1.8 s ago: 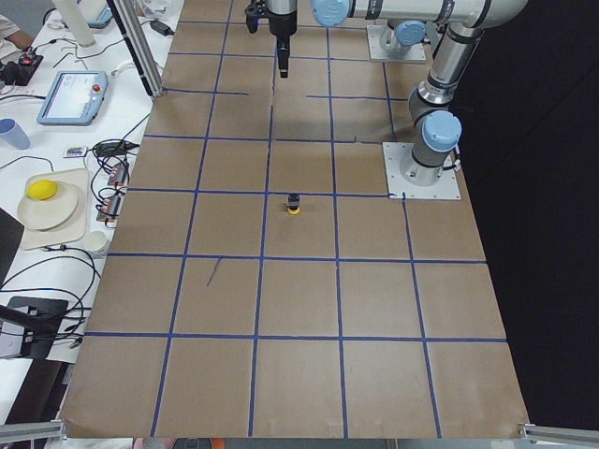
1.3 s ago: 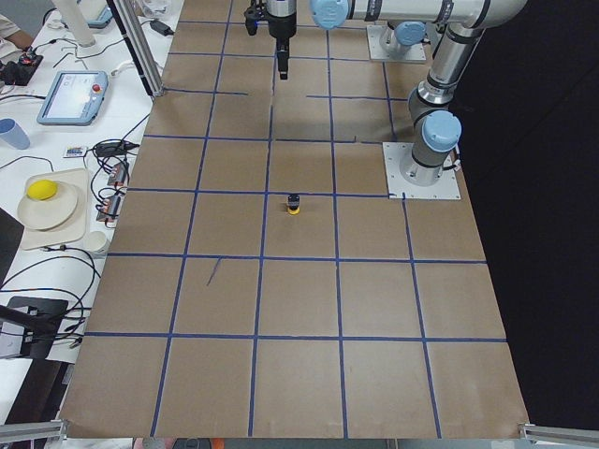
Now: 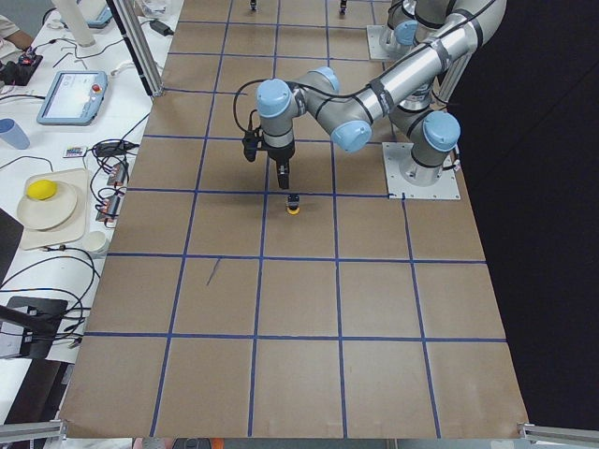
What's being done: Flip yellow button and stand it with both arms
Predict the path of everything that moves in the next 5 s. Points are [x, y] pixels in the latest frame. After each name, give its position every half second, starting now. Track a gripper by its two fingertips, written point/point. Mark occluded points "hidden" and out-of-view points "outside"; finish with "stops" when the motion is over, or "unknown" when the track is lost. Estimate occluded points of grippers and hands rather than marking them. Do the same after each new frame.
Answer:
yellow push button with black body: [293, 204] [293, 204] [293, 204] [293, 204] [293, 204] [293, 186] [293, 151] [294, 116] hidden hidden hidden
near arm gripper: [284, 188]/[284, 181] [290, 202]/[290, 194] [293, 207]/[292, 200] [293, 207]/[293, 200] [293, 206]/[293, 201] [293, 188]/[294, 183] [292, 153]/[295, 149] [292, 118]/[296, 114] [286, 68]/[291, 66] [277, 14]/[283, 13] outside

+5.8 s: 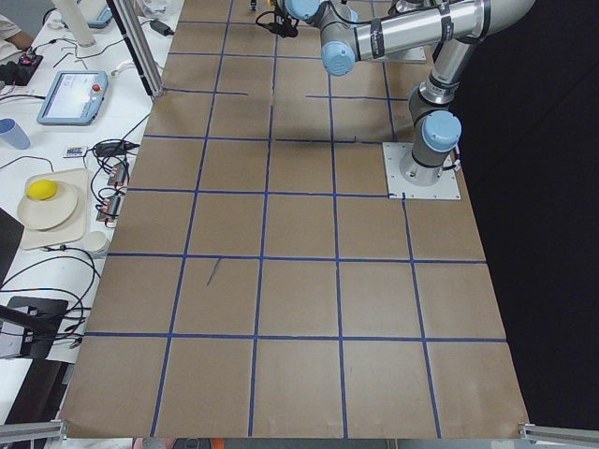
near arm gripper: outside outside [267, 13]/[273, 12] [268, 12]/[275, 11] [270, 10]/[277, 9] [272, 8]/[279, 8] [275, 3]/[281, 3] outside outside outside outside

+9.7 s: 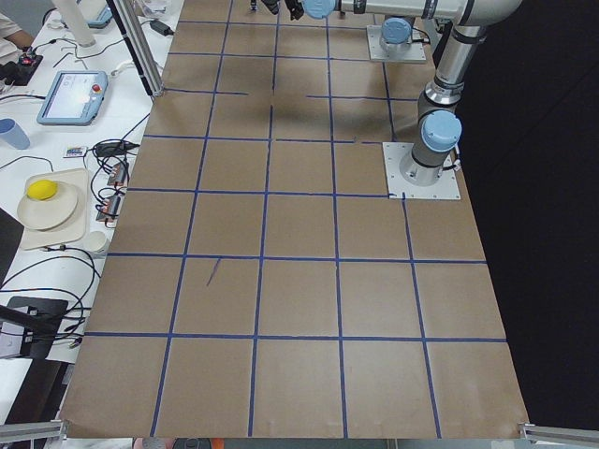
near arm gripper: [299, 19]/[292, 19] [294, 33]/[289, 31] [289, 47]/[287, 44] [284, 61]/[284, 56] stops

